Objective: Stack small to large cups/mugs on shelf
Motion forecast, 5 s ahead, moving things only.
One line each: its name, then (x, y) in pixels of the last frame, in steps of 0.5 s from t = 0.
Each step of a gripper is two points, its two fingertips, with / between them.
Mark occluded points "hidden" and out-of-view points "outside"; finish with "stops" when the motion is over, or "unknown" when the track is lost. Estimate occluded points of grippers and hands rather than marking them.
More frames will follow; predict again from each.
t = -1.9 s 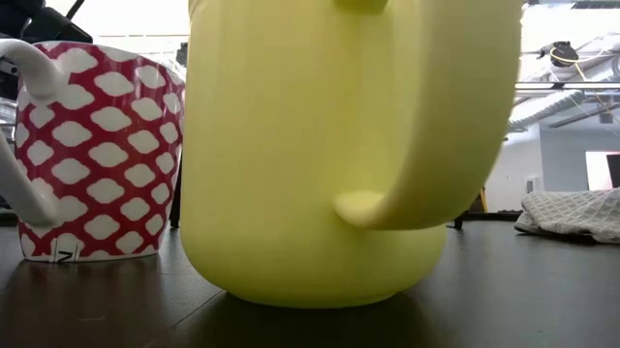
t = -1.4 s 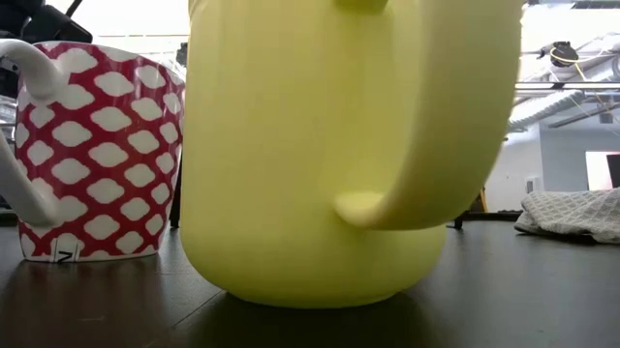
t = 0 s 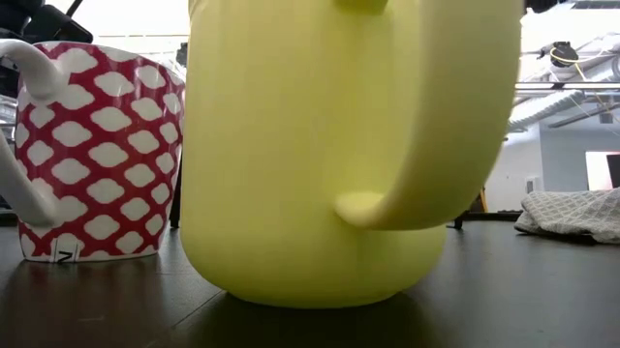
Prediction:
left gripper: (131, 85)/(102, 83) (131, 85)/(102, 83) (131, 85)/(102, 83) (131, 85)/(102, 83) (131, 85)/(102, 83) (131, 85)/(102, 83) (131, 85)/(102, 83) (131, 85)/(102, 83) (141, 70)/(124, 68) (158, 53)/(153, 50) (177, 37)/(174, 32)
right gripper: (455, 29)/(484, 35) (453, 58)/(487, 66) (453, 78)/(488, 88) (453, 90)/(485, 102) (450, 94)/(480, 107) (447, 101)/(474, 115) (444, 108)/(469, 124) (441, 116)/(463, 133) (441, 119)/(463, 135) stops

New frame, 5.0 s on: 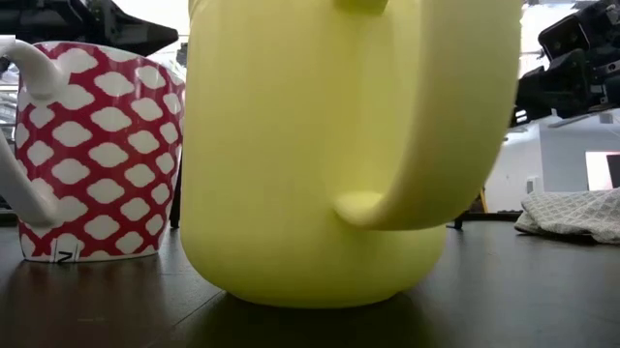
left gripper: (177, 37)/(174, 32) (233, 26)/(220, 19) (280, 18)/(258, 10) (315, 15)/(286, 8) (325, 10)/(295, 4) (325, 10)/(300, 4) outside outside outside outside outside

